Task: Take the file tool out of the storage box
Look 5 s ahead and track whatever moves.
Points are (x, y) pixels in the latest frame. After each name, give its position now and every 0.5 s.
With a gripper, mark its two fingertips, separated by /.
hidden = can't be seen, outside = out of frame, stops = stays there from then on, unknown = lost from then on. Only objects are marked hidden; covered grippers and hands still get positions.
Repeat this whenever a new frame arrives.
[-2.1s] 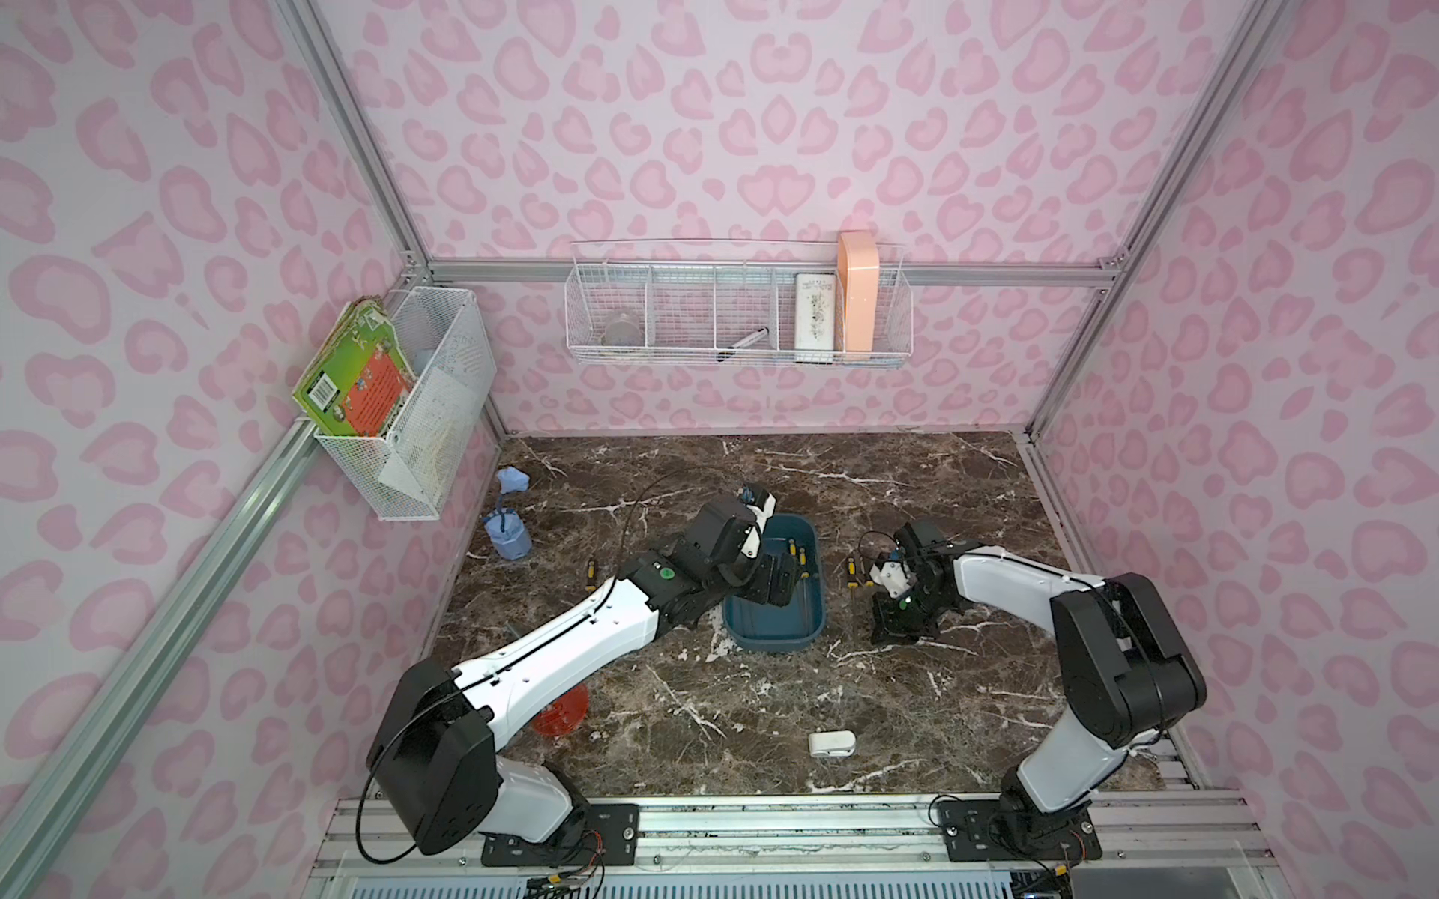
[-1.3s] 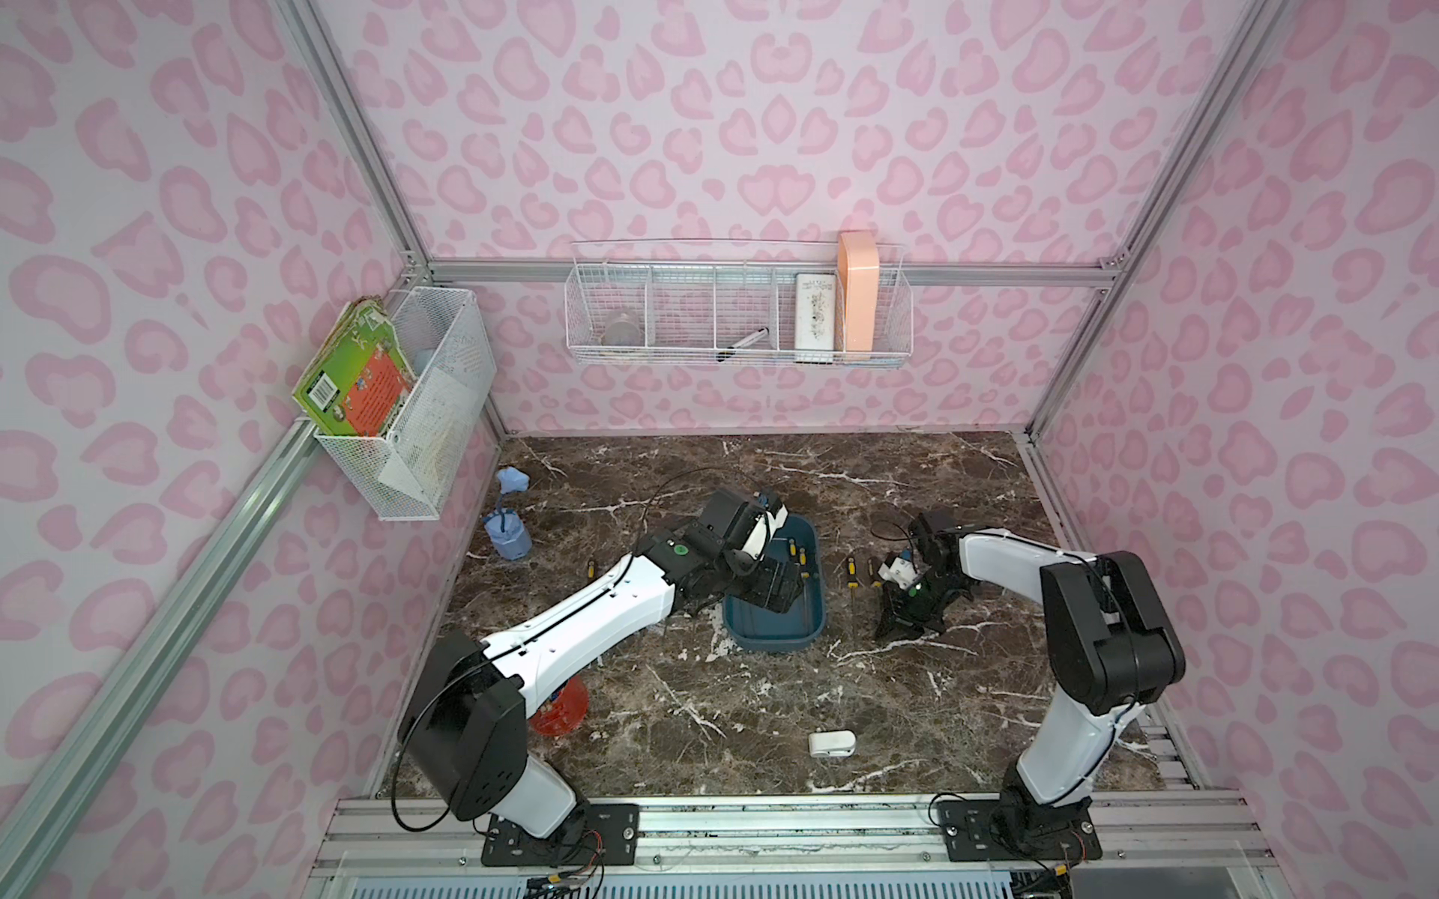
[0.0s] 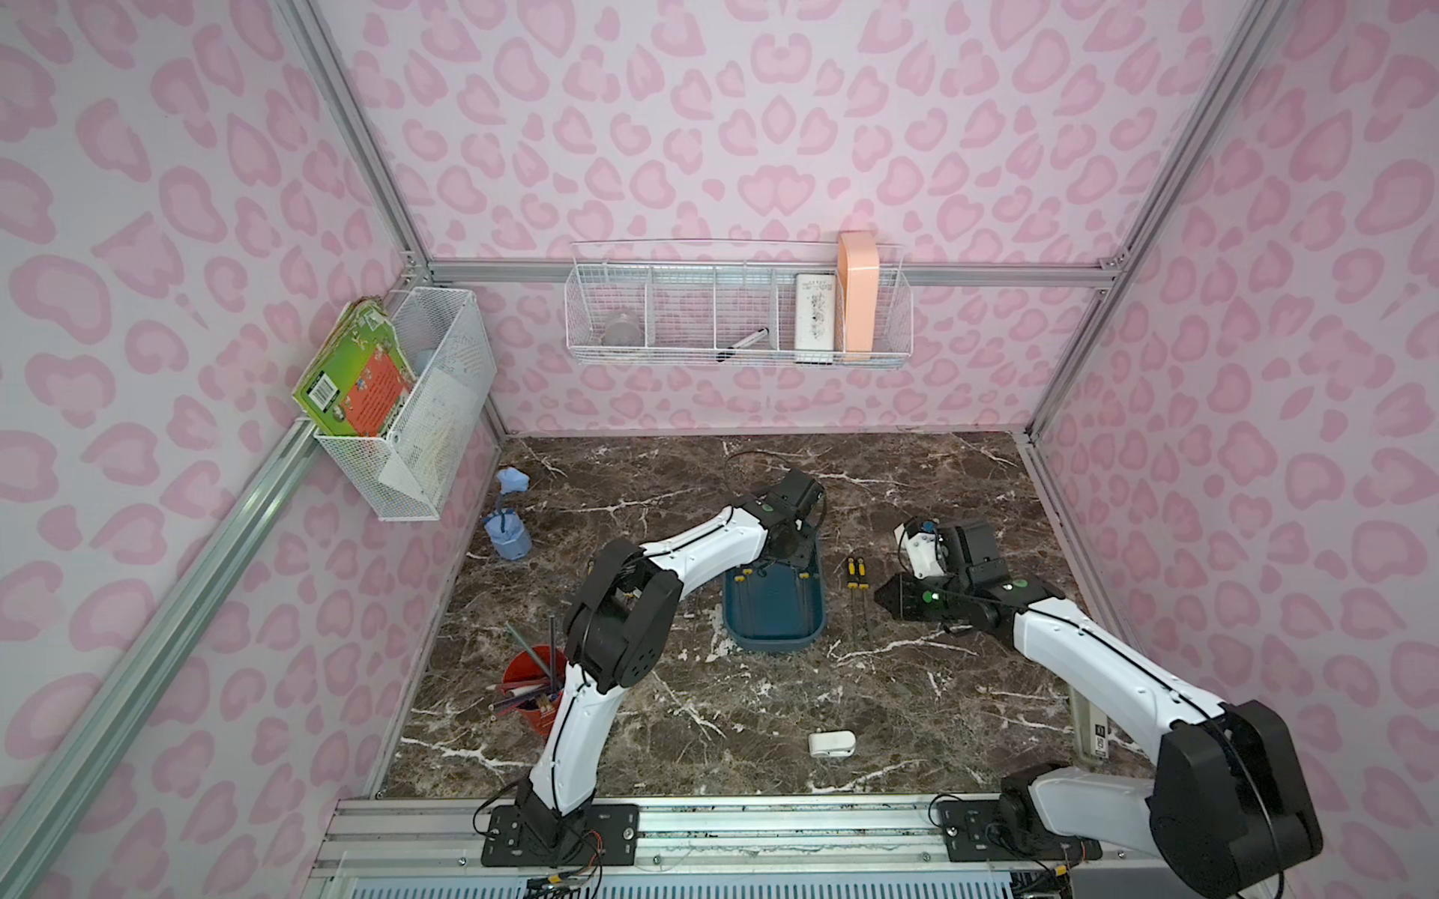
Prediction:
yellow-black handled file: (789, 573) (789, 573) (789, 573) (789, 573) (786, 567) (783, 559) (777, 548) (770, 544) (763, 545) (787, 553) (859, 570)
robot's left gripper: (778, 545)/(803, 551) (777, 548)/(794, 552) (768, 560)/(779, 563) (781, 547)/(804, 551) (776, 552)/(791, 555) (782, 553)/(786, 553) (778, 517)/(784, 518) (776, 515)/(783, 517) (767, 517)/(773, 519) (762, 519)/(770, 521) (740, 528)/(784, 539)
robot's right gripper: (875, 596)/(880, 596) (872, 590)/(879, 590) (872, 590)/(878, 591) (870, 591)/(877, 591) (869, 591)/(875, 591) (867, 594)/(873, 594) (859, 586)/(865, 584) (789, 611)/(799, 603) (753, 606)/(758, 601) (753, 601)/(754, 601) (855, 582)/(855, 582)

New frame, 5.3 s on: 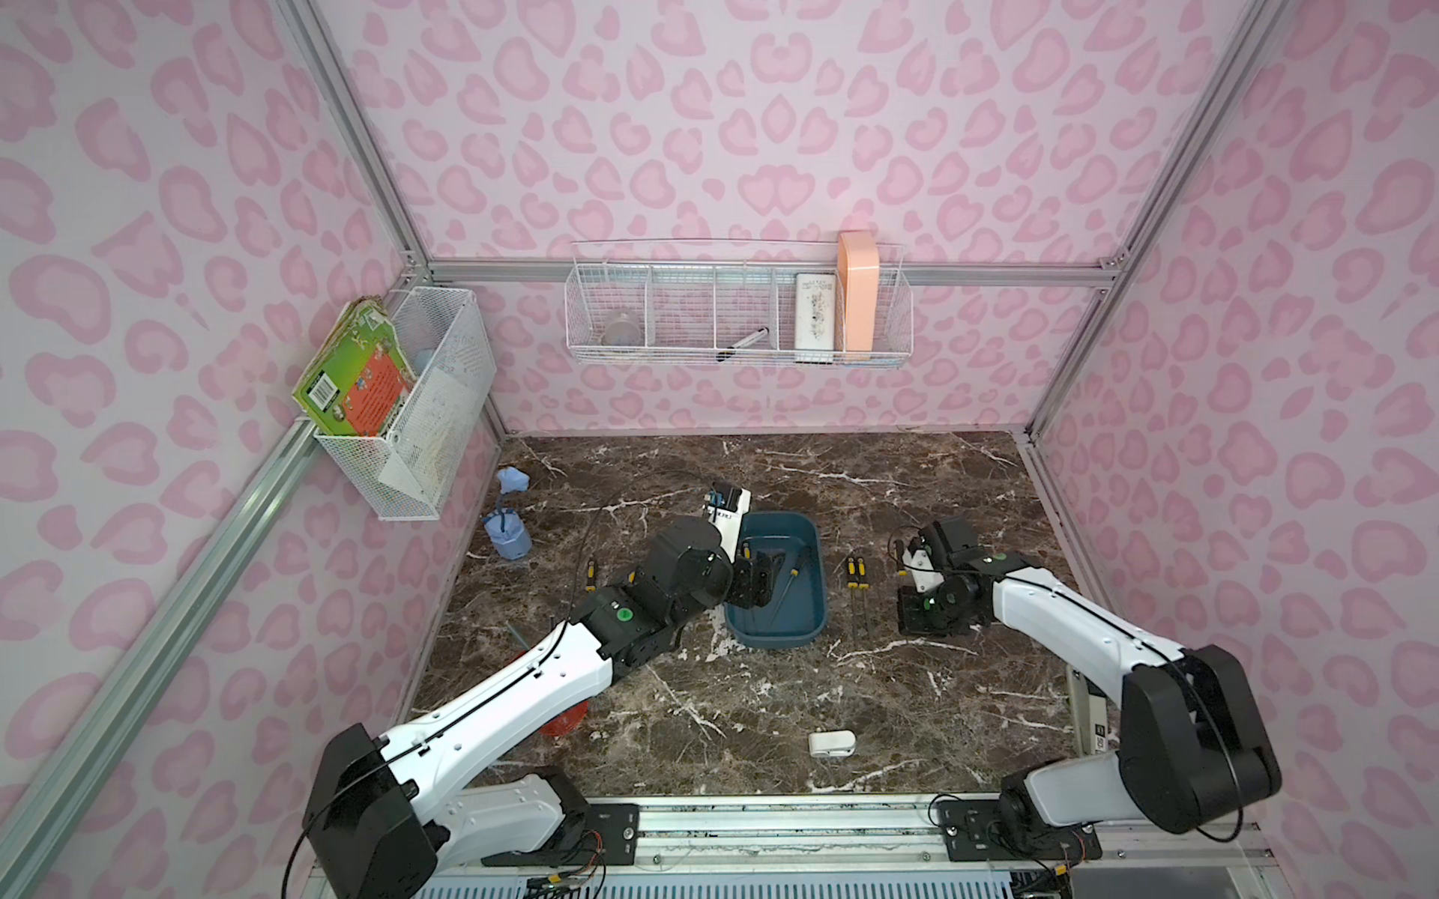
yellow-black handled file: (787, 587) (787, 587) (787, 587) (787, 587) (787, 587) (787, 587) (787, 587) (786, 574) (788, 560) (805, 551) (812, 551)
robot's left gripper: (739, 541)/(783, 555) (739, 552)/(779, 566) (749, 557)/(788, 570) (754, 558)/(792, 570) (780, 556)/(803, 563) (783, 563)/(804, 570) (795, 560)/(804, 563) (798, 554)/(804, 555) (799, 523)/(805, 525) (813, 512)/(818, 516) (823, 517)/(827, 521)
robot's right gripper: (902, 626)/(902, 626) (896, 634)/(896, 634) (897, 633)/(897, 633) (892, 628)/(903, 628) (870, 590)/(882, 589) (875, 579)/(886, 579) (874, 580)/(885, 579) (870, 582)/(881, 581) (856, 577)/(865, 575) (805, 604)/(810, 595) (786, 605)/(788, 601)

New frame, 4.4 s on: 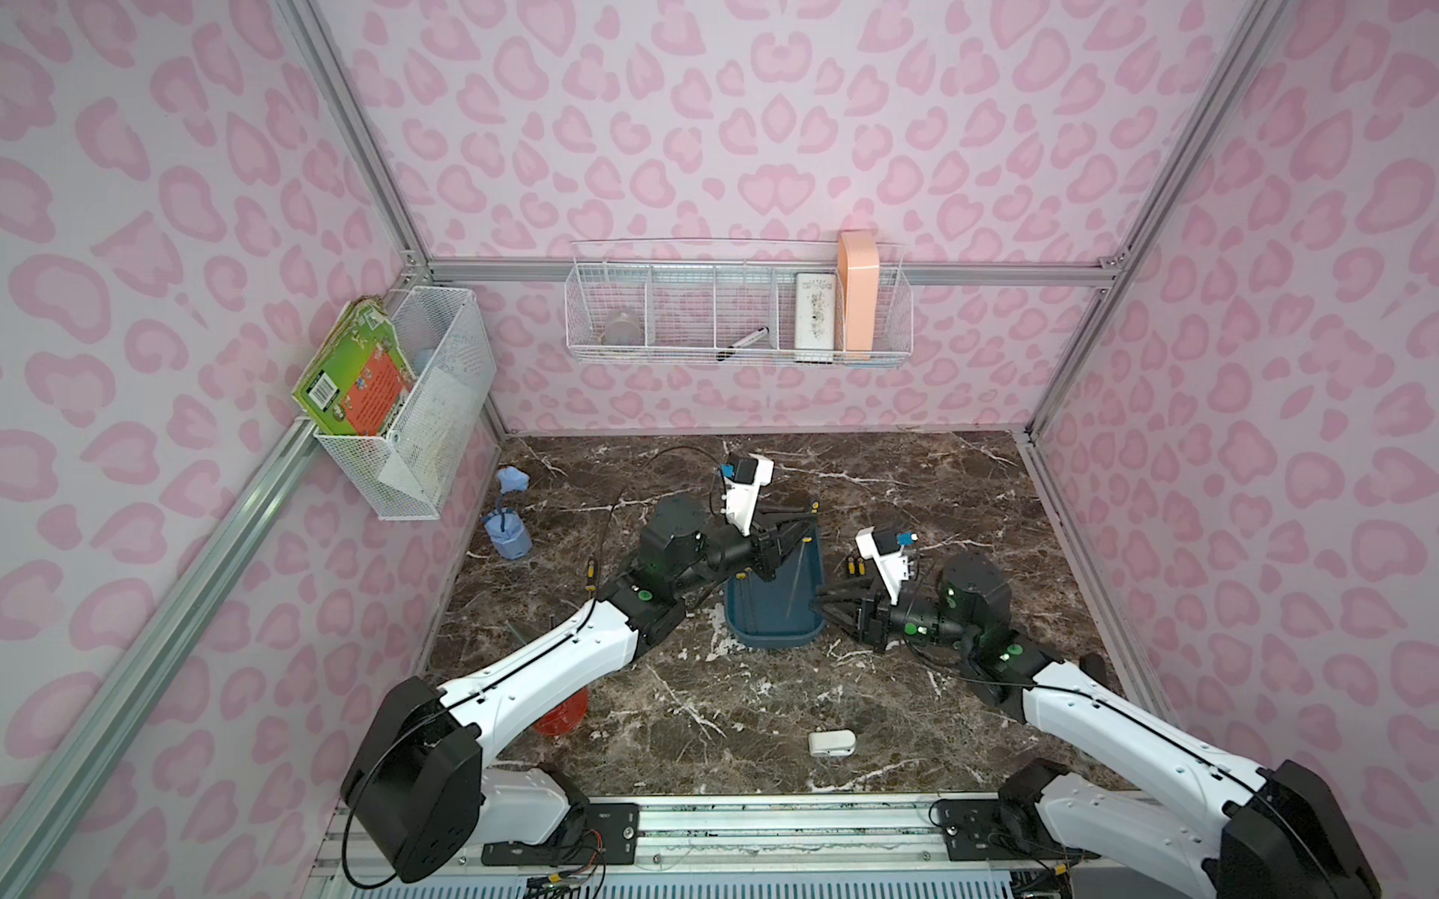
yellow-black handled file: (803, 551) (812, 551) (812, 551) (812, 551) (847, 540) (898, 564) (919, 591) stops
robot's left gripper: (810, 515)/(815, 518) (822, 519)/(827, 523) (820, 515)/(825, 519) (821, 516)/(825, 521) (791, 521)/(817, 540) (758, 544)/(791, 558) (756, 565)/(786, 580) stops
robot's right gripper: (810, 603)/(816, 594) (787, 607)/(790, 600) (786, 611)/(788, 606) (788, 607)/(788, 607) (824, 574)/(824, 574) (907, 624)/(907, 624) (930, 643)/(931, 643) (928, 646)/(928, 646) (925, 643)/(926, 643) (920, 641)/(928, 642) (923, 632)/(930, 632)

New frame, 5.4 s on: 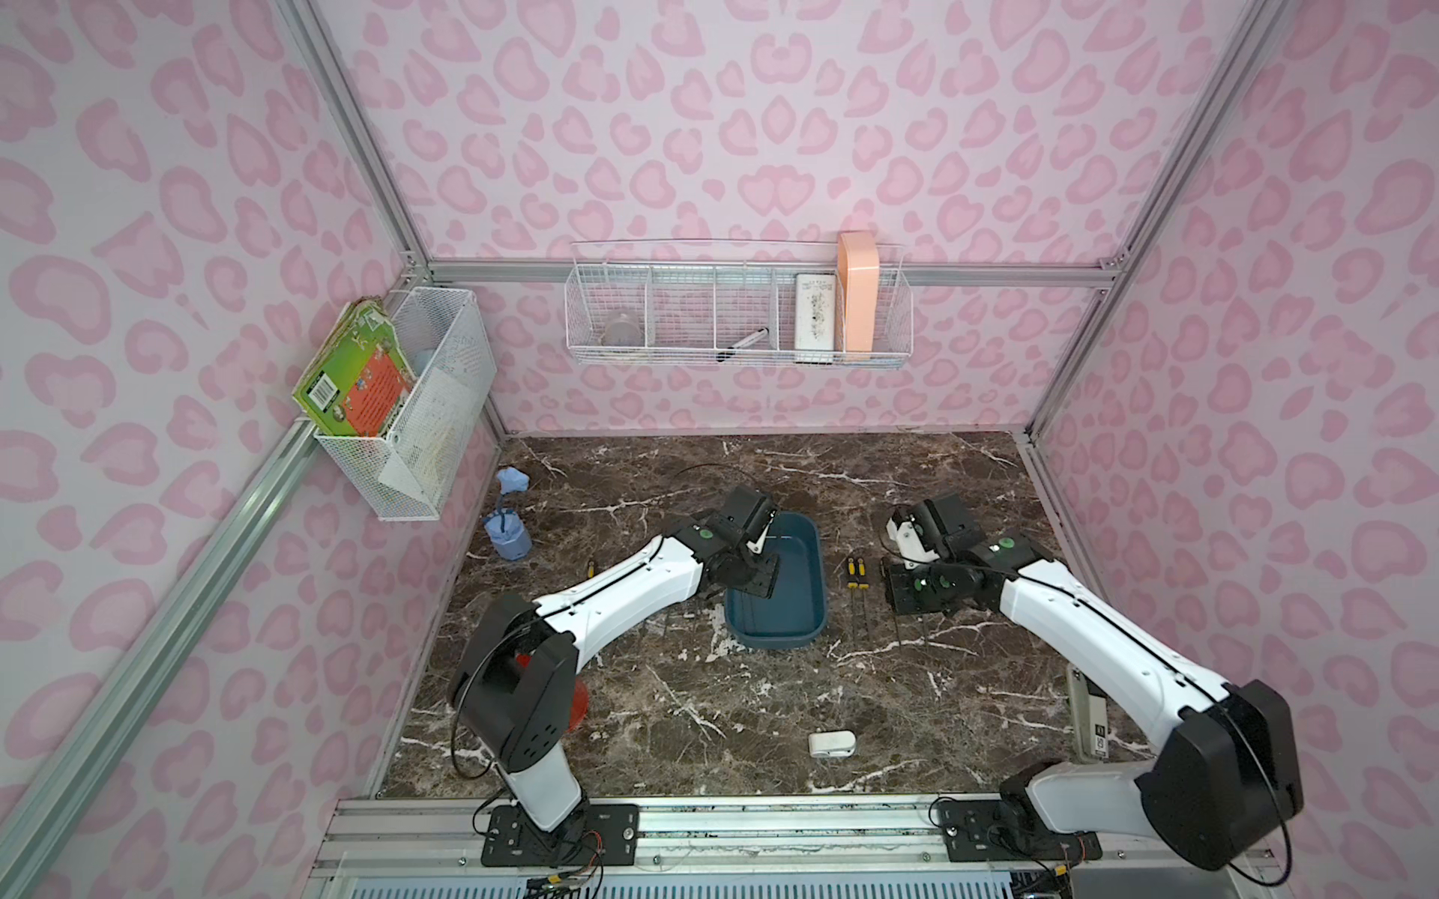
yellow-black handled file: (751, 589) (751, 589) (751, 589) (751, 589) (751, 589) (762, 578) (789, 535) (798, 533) (793, 535) (788, 535) (848, 541)
robot's left gripper: (742, 567)/(773, 576) (746, 557)/(771, 566) (744, 561)/(768, 569) (749, 562)/(771, 568) (763, 559)/(775, 562) (769, 559)/(776, 560) (793, 515)/(800, 516) (801, 512)/(807, 515) (797, 515)/(803, 518) (791, 516)/(797, 519) (771, 528)/(801, 539)
robot's right gripper: (888, 597)/(896, 596) (897, 586)/(907, 585) (895, 579)/(904, 577) (898, 574)/(907, 573) (897, 573)/(907, 571) (895, 577)/(903, 576) (882, 582)/(890, 579) (827, 609)/(835, 600) (785, 595)/(796, 587) (778, 586)/(778, 586) (799, 580)/(799, 580)

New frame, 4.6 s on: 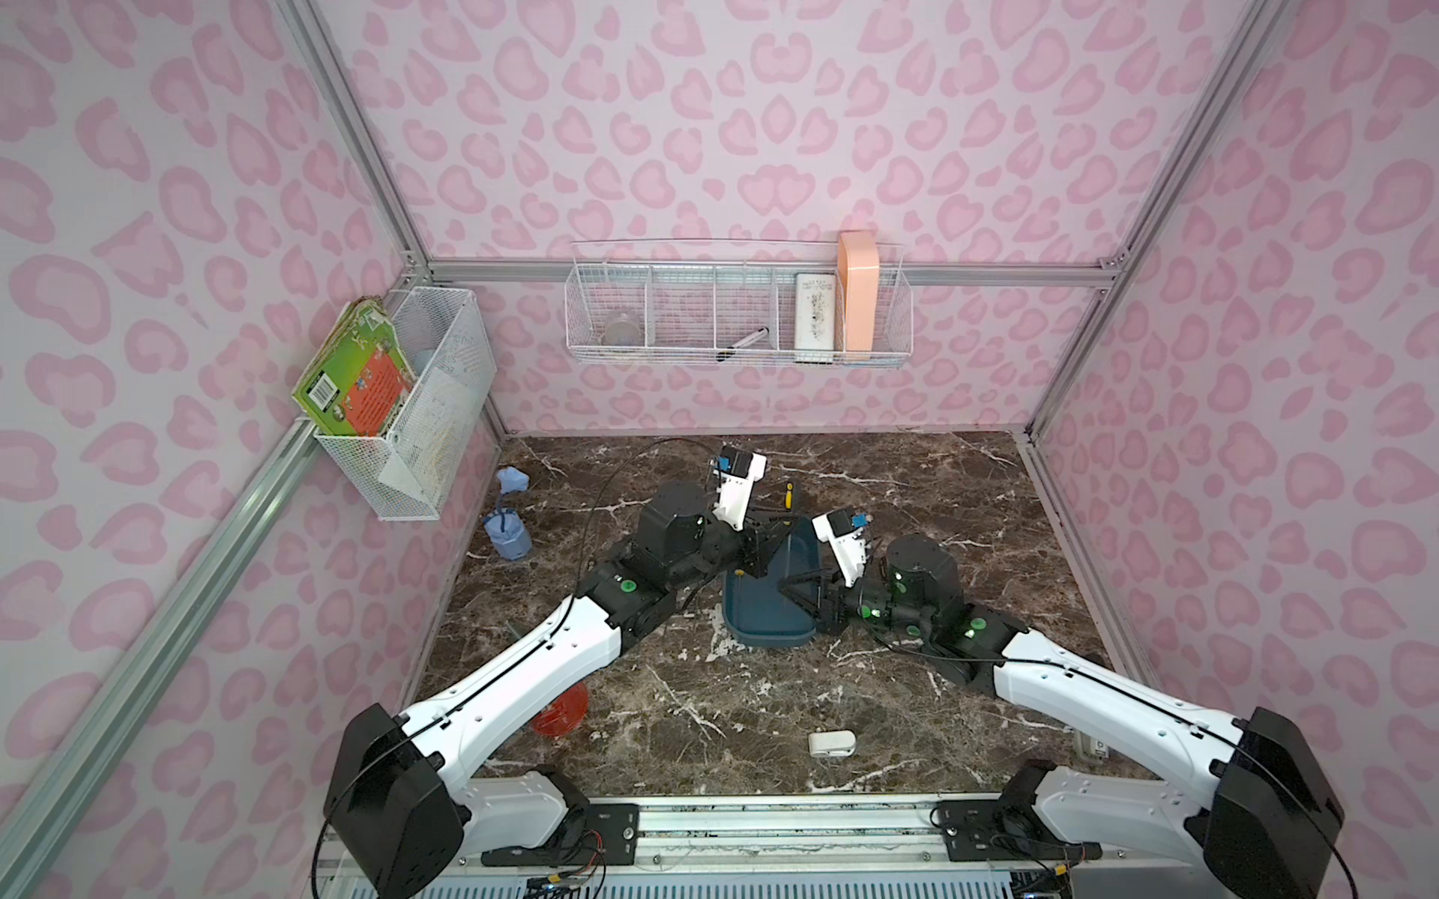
yellow-black handled file: (787, 535) (863, 542) (925, 552) (931, 569) (936, 585) (940, 596) (940, 596) (940, 596) (940, 596) hidden hidden
robot's left gripper: (790, 516)/(797, 518) (763, 532)/(796, 544) (756, 549)/(789, 565) (758, 557)/(789, 574) (754, 560)/(785, 578) (755, 561)/(786, 579) (756, 561)/(787, 579) (759, 564)/(789, 581) (756, 566)/(788, 580) (731, 560)/(761, 570) (731, 562)/(762, 573)
robot's right gripper: (778, 586)/(778, 585) (815, 581)/(815, 581) (929, 596)/(930, 596) (957, 631)/(957, 631) (958, 634)/(958, 634) (953, 635)/(953, 635) (952, 635)/(959, 635) (954, 638)/(955, 638) (944, 632)/(954, 631) (903, 576)/(915, 575) (880, 573)/(890, 571)

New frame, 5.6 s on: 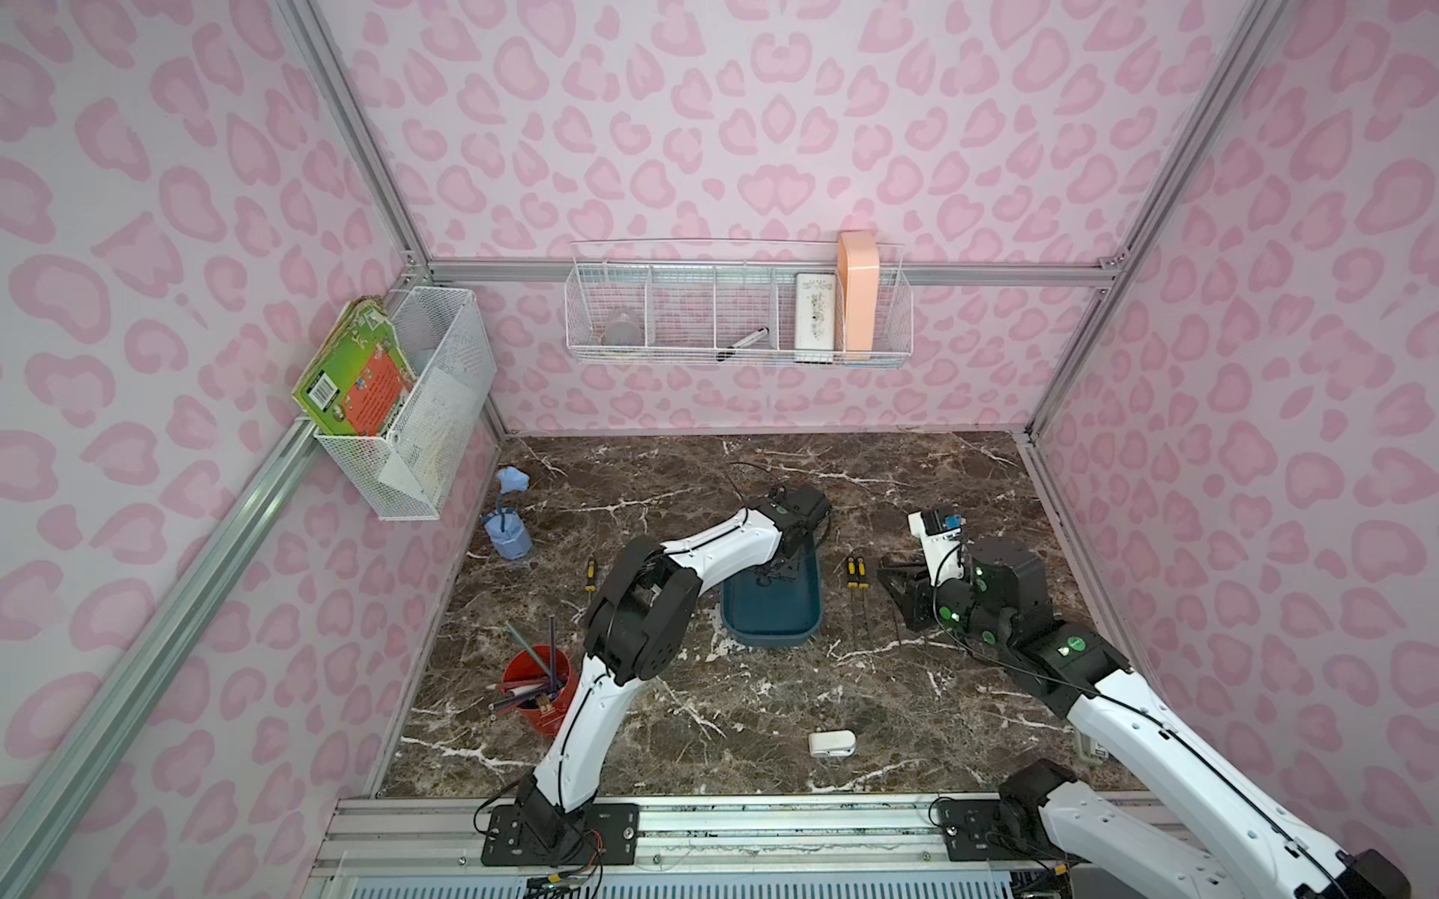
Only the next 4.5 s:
yellow-black handled file: (737, 582) (737, 582) (737, 582) (737, 582) (742, 580) (747, 577) (747, 576) (757, 553) (768, 528) (754, 531)
robot's left gripper: (745, 562)/(777, 568) (749, 540)/(782, 546) (705, 564)/(730, 564) (712, 566)/(731, 566) (718, 567)/(734, 567) (720, 567)/(735, 567) (719, 567)/(735, 567) (716, 564)/(734, 565) (723, 571)/(747, 576) (754, 586)/(767, 596)
robot's right gripper: (878, 574)/(887, 571) (862, 571)/(869, 569) (768, 555)/(772, 555) (742, 558)/(746, 558) (735, 559)/(741, 558) (760, 559)/(767, 558) (761, 561)/(769, 559) (753, 533)/(756, 532) (761, 508)/(763, 508) (745, 514)/(747, 513)

